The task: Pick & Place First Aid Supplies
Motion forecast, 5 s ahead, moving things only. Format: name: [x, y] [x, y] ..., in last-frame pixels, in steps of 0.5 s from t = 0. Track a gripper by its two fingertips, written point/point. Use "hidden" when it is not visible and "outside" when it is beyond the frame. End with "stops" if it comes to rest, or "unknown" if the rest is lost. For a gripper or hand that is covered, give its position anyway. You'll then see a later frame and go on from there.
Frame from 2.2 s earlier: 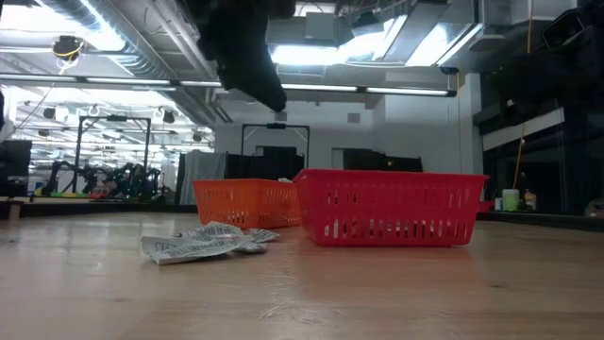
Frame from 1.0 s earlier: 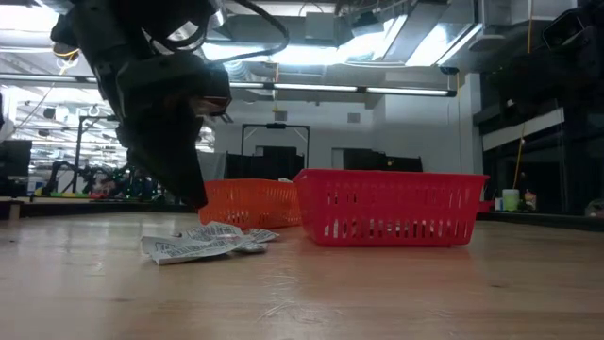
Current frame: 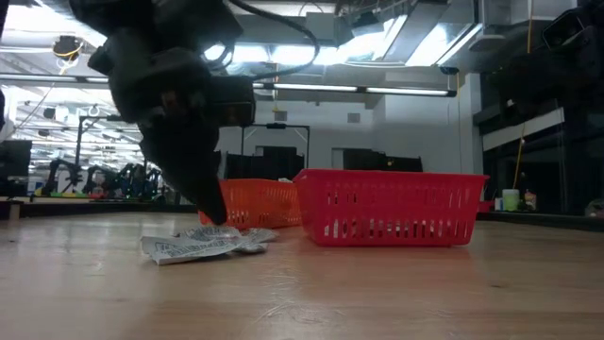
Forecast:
small white first aid packet: [198, 234] [188, 232] [183, 236] [183, 236] [183, 236] [183, 236] [188, 233] [174, 145] [230, 118] [286, 91] [331, 83]
thin white sachet: [255, 235] [238, 219] [240, 233] stops
flat white printed sachet: [215, 232] [215, 233] [207, 232] stops
robot's left gripper: [224, 224]/[223, 221] [212, 238]/[211, 238] [209, 206]/[209, 206] [175, 181]/[173, 178] [182, 208]/[176, 200] [174, 241]/[169, 239] [179, 241]/[178, 241] [162, 159]/[162, 159] outside outside [320, 96]/[320, 96]

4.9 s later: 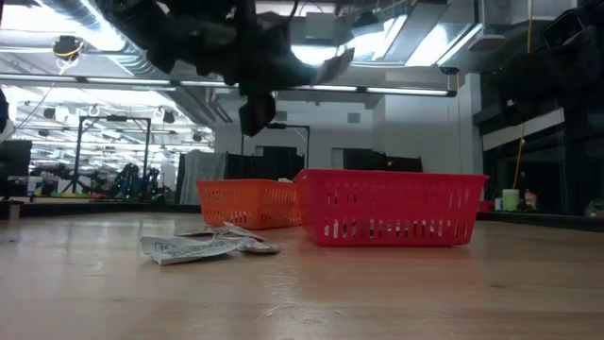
small white first aid packet: [331, 69] [328, 94] [333, 92] [339, 109] [345, 131] [349, 149] hidden hidden hidden hidden hidden
robot's left gripper: [321, 82]/[321, 81] [316, 105]/[316, 105] [320, 98]/[320, 98] [346, 116]/[347, 116] [354, 160]/[355, 160] [319, 144]/[319, 144] [333, 128]/[336, 124] [263, 127]/[257, 115] [211, 127]/[202, 115] [222, 119]/[216, 103] [228, 124]/[231, 108]

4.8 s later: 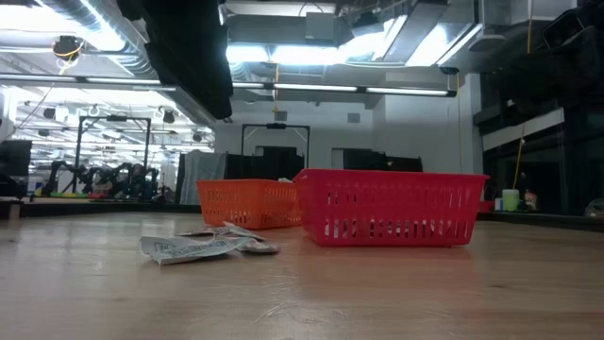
white packet with black print: [192, 249] [192, 249] [192, 249] [192, 249] [192, 249] [192, 249] [189, 246] [230, 189] [276, 129] [300, 107] [324, 85]
robot's left gripper: [225, 118]/[225, 101] [224, 180]/[230, 168] [228, 183]/[242, 169] [212, 185]/[227, 170] [194, 190]/[212, 173] [170, 211]/[182, 209] [173, 261]/[183, 265] [180, 253]/[180, 253] [286, 112]/[286, 112] [366, 27]/[366, 27] [344, 54]/[344, 53]

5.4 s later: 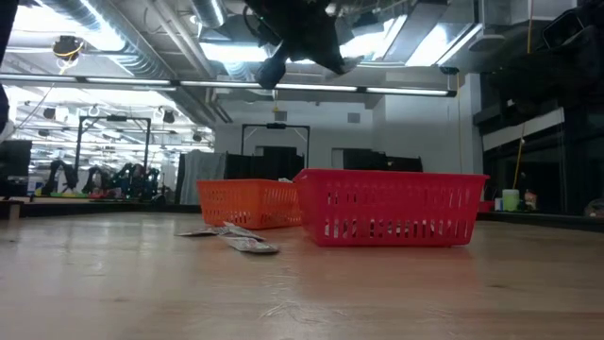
white packet with black print: [343, 67] [344, 68] [349, 65] [366, 48] [369, 44] [362, 35] [359, 29] hidden hidden hidden [399, 108]
robot's left gripper: [343, 72]/[343, 72] [343, 75]/[343, 75] [350, 75]/[350, 75] [374, 46]/[375, 46] [362, 55]/[363, 55] [354, 55]/[354, 55] [353, 38]/[353, 38] [376, 30]/[377, 30] outside [379, 56]/[379, 55] [398, 100]/[399, 98]

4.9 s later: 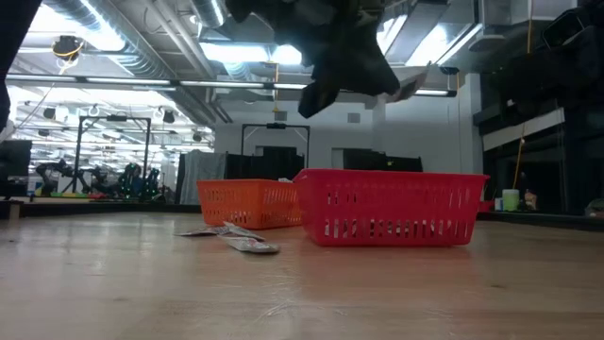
white packet with black print: [398, 85] [404, 201] stops
white sachet with red markings: [250, 245] [250, 245] [250, 245] [250, 245] [250, 245] [250, 245] [252, 245] [252, 247] [246, 251] [236, 253] [248, 138]
robot's left gripper: [399, 98]/[400, 97] [367, 128]/[385, 109] [347, 109]/[372, 84] [326, 75]/[363, 51] [287, 141]/[315, 118] [245, 208]/[233, 202] [259, 243]/[239, 254] [263, 269]/[241, 281] [235, 282]/[234, 283] [245, 258]/[245, 258] [269, 126]/[269, 126]

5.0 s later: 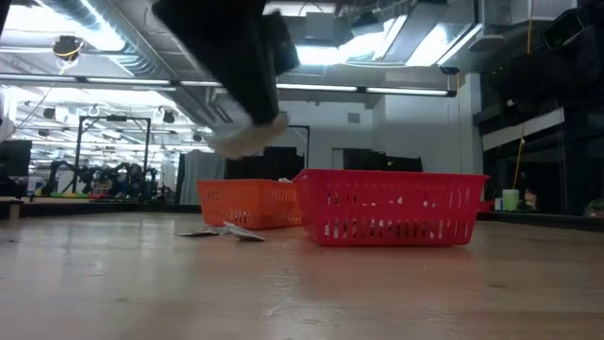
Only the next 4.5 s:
robot's left gripper: [269, 126]/[269, 126] [312, 23]/[312, 23] outside outside outside [409, 117]/[409, 117] [426, 157]/[427, 156] [425, 143]/[434, 134] [386, 77]/[392, 67] [287, 88]/[292, 76]

